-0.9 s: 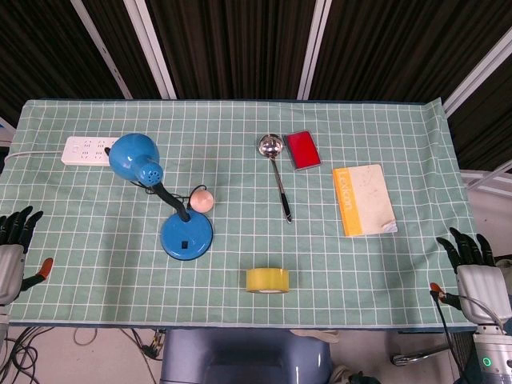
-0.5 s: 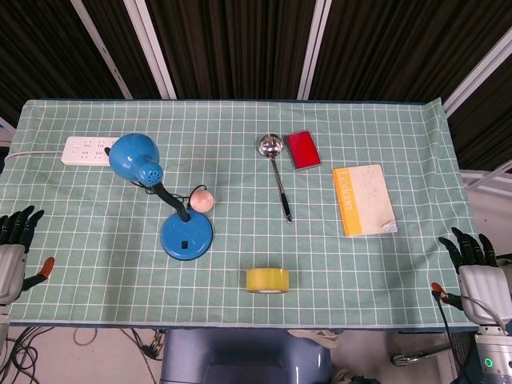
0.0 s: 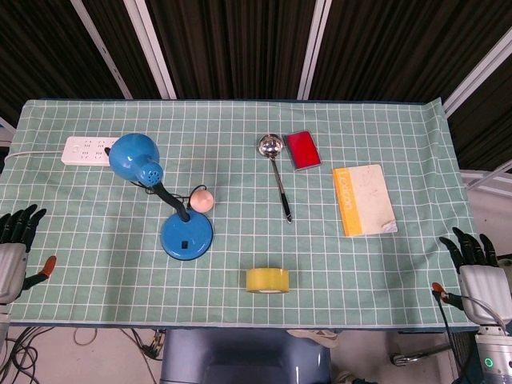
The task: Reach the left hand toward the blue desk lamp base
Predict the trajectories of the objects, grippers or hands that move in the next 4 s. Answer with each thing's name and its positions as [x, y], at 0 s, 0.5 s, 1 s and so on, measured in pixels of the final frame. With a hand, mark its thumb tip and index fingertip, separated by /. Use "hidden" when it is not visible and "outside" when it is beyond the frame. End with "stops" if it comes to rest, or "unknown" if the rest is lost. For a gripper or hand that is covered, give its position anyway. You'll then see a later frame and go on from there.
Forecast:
left robot hand: [53, 257]/[45, 210] [62, 250]/[65, 211] [114, 248]/[133, 222] [152, 253]/[172, 233] [162, 260]/[182, 240] [167, 264]/[186, 244] [168, 265]/[186, 245] [167, 263]/[184, 245] [141, 252]/[153, 223]
right robot hand: [434, 284]/[440, 238] [438, 282]/[446, 236] [439, 283]/[446, 238] [441, 284]/[449, 238] stops

